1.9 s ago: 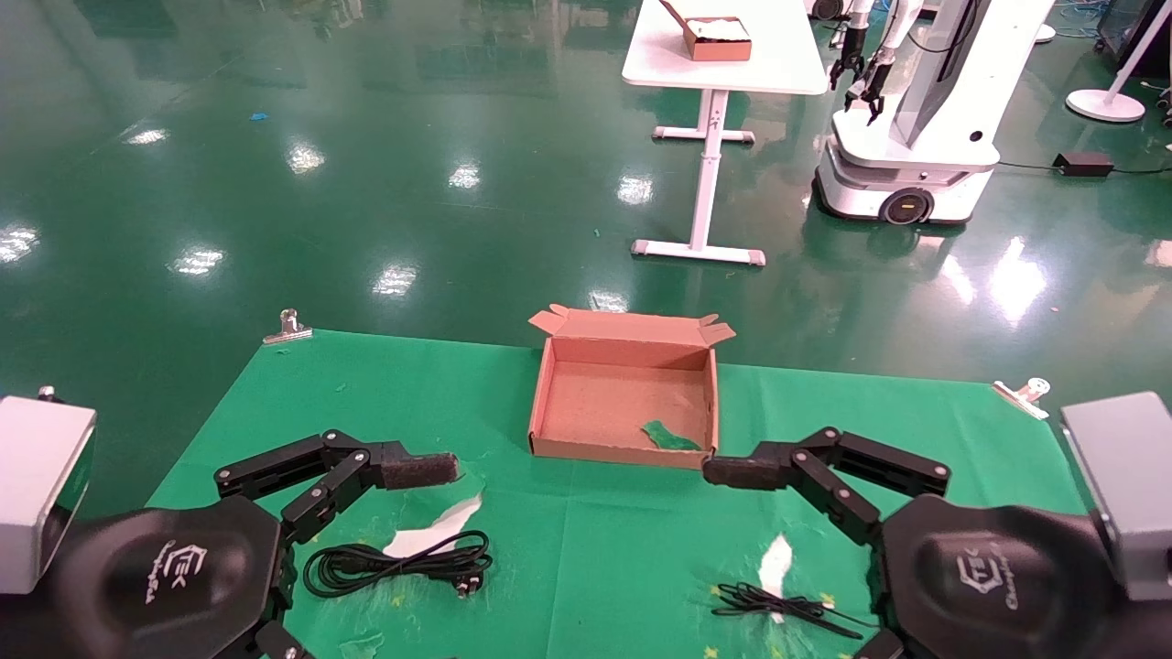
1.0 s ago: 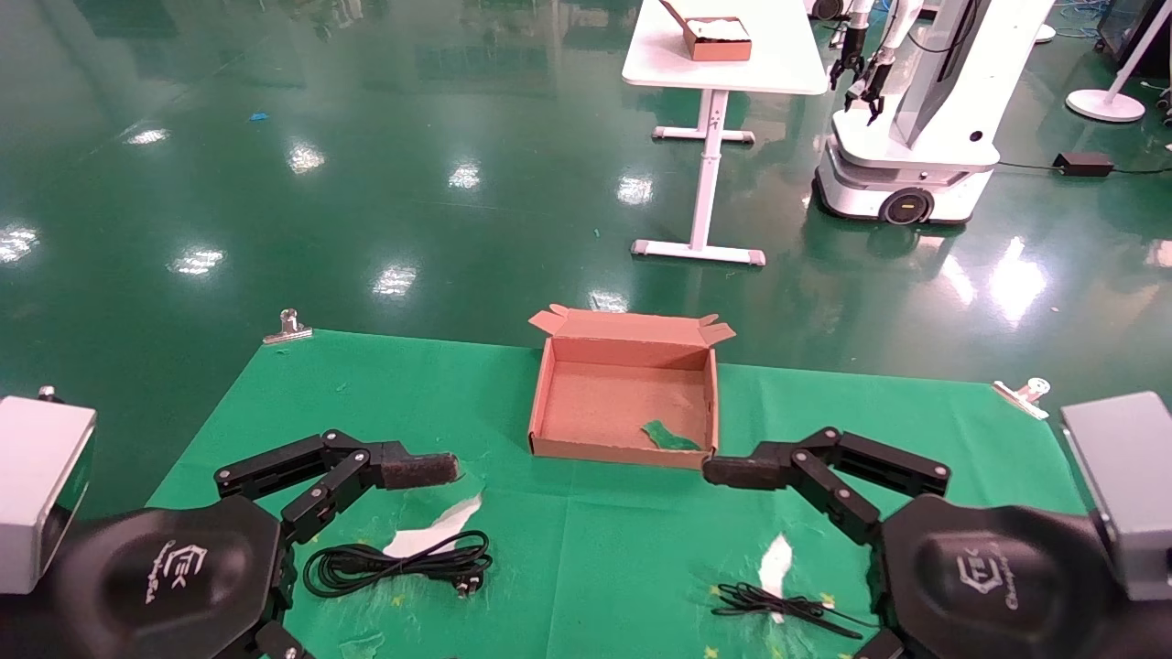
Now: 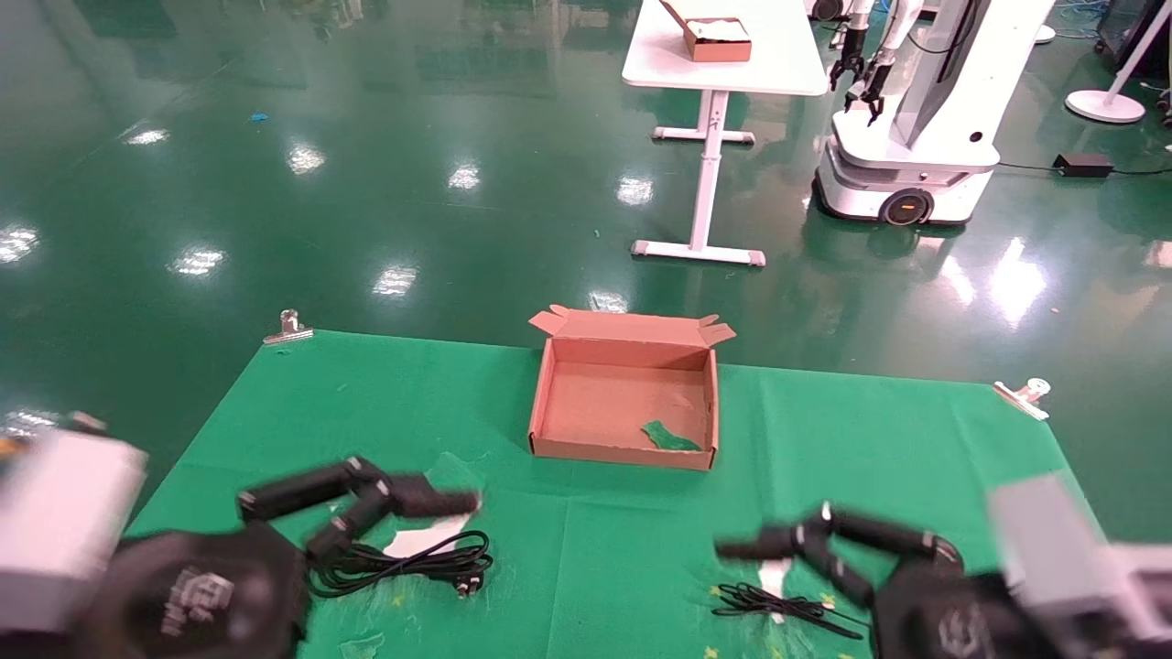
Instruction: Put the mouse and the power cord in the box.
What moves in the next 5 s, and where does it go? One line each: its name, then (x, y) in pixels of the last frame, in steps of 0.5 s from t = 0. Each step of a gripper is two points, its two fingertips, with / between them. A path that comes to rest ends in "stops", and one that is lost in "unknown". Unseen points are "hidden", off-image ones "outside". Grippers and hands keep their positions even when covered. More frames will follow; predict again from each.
robot's left gripper: outside/(461, 581) outside/(419, 595) outside/(407, 573) (413, 598)/(411, 524) (403, 576)/(400, 506) (401, 574)/(398, 505) (401, 573)/(398, 505) (401, 573)/(398, 505) (401, 573)/(398, 505) (402, 569)/(400, 510) (405, 556)/(403, 523)
robot's right gripper: outside/(738, 548) outside/(771, 577) outside/(769, 572) outside/(770, 580) outside/(777, 594) outside/(815, 585) (783, 611)/(794, 540) (780, 631)/(788, 560) (782, 633)/(790, 564) (779, 627)/(786, 570) (777, 614)/(780, 584)

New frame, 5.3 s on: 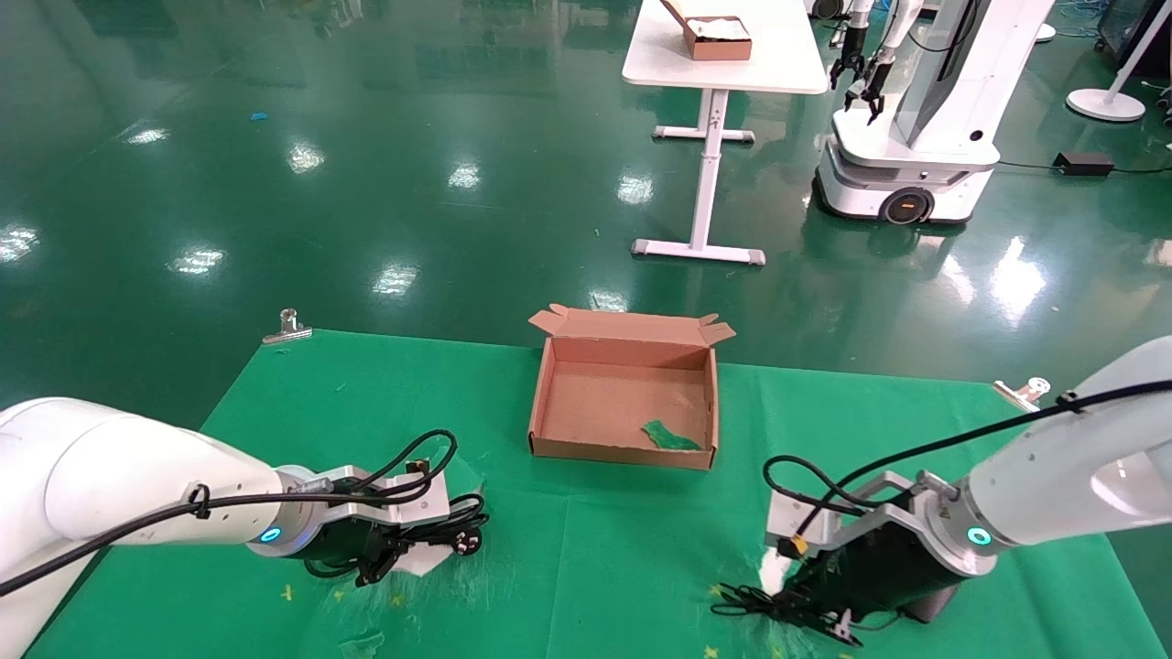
black coiled power cord: (396, 538) (394, 528) (458, 488) (564, 430) (670, 372) (654, 394) (638, 417) (631, 427) stops
black wired mouse: (861, 600) (871, 590) (884, 566) (898, 533) (912, 500) (871, 483) (830, 466) (742, 407) (654, 353) (634, 363) (641, 390)
robot's left gripper: (405, 548)/(404, 531) (405, 538)/(405, 529) (496, 445)/(495, 436) (627, 361)/(626, 351) (656, 366)/(656, 357) (625, 373)/(625, 356) (512, 358)/(501, 322) (463, 376)/(440, 321) stops
robot's right gripper: (776, 607)/(778, 592) (777, 593)/(778, 587) (818, 486)/(819, 481) (876, 442)/(877, 436) (900, 427)/(901, 421) (884, 387)/(885, 381) (824, 379)/(826, 374) (722, 333)/(722, 327) (624, 284)/(624, 278) (597, 331)/(597, 326) (628, 348)/(629, 342)

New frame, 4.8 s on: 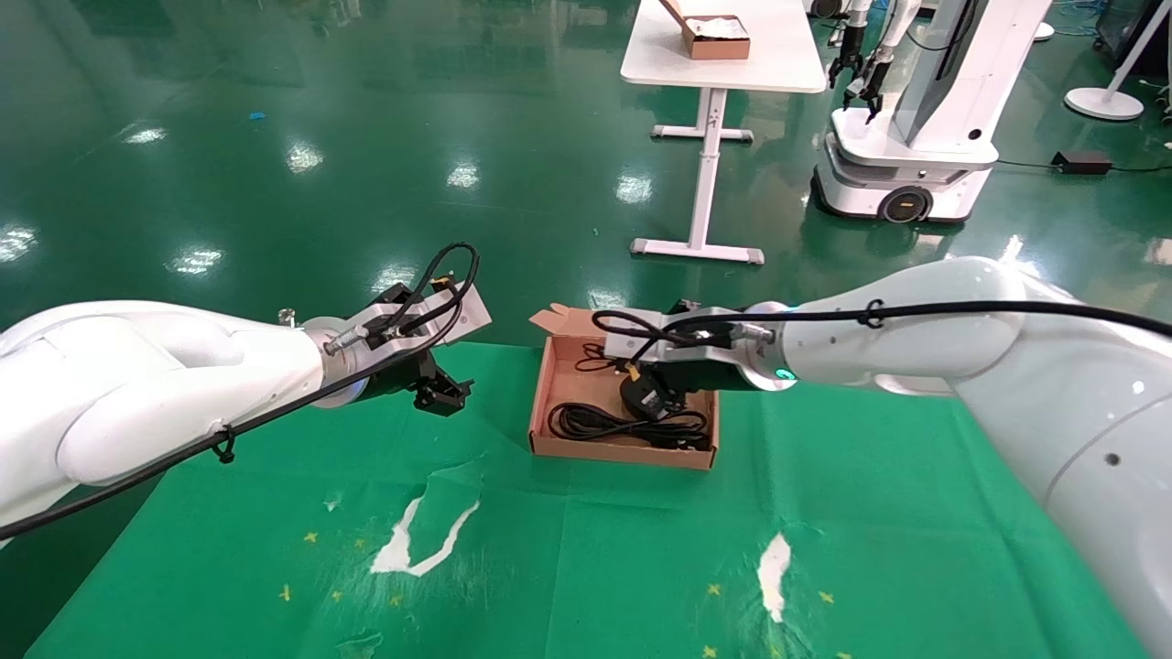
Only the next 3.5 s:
robot's left gripper: (463, 380)/(437, 318) (463, 380)/(437, 318) (463, 380)/(437, 318) (463, 388)/(437, 327) (477, 477)/(447, 419) (513, 556)/(482, 493) (529, 594)/(503, 510) (469, 636)/(462, 493)
robot's right gripper: (621, 345)/(621, 340) (624, 351)/(626, 339) (603, 401)/(612, 367) (589, 446)/(615, 386) (612, 474)/(645, 395) (674, 554)/(696, 432) (715, 630)/(724, 472) (715, 631)/(724, 473)

